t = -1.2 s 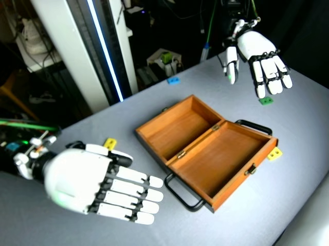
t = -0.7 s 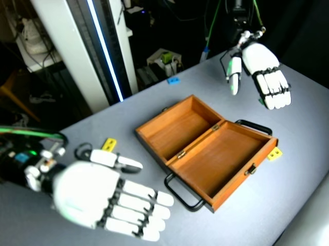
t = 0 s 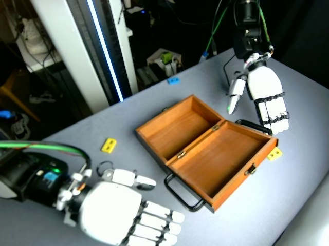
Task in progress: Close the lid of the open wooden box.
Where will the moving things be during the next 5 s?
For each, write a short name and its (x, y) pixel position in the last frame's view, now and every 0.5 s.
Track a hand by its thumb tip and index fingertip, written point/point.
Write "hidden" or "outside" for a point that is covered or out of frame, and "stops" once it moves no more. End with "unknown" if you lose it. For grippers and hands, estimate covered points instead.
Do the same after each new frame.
wooden box with hinged lid: (205, 151) (204, 149) (203, 146) (198, 138) (195, 126) (192, 115) (186, 111) (184, 111) (185, 115) (187, 120) (187, 122)
left robot hand: (156, 184)/(184, 218) (158, 180)/(187, 212) (160, 175)/(190, 206) (163, 167)/(193, 196) (154, 148)/(188, 173) (144, 128)/(181, 149) (140, 116)/(174, 134) (136, 122)/(170, 138) (130, 126)/(166, 140) (124, 127)/(162, 141) (124, 119)/(160, 131)
right robot hand: (230, 114)/(269, 135) (229, 114)/(268, 134) (228, 114)/(268, 134) (225, 106)/(266, 127) (223, 96)/(261, 116) (220, 87)/(256, 107) (220, 84)/(252, 107) (221, 85)/(248, 108) (218, 87)/(243, 109) (216, 90)/(241, 110) (219, 84)/(253, 93)

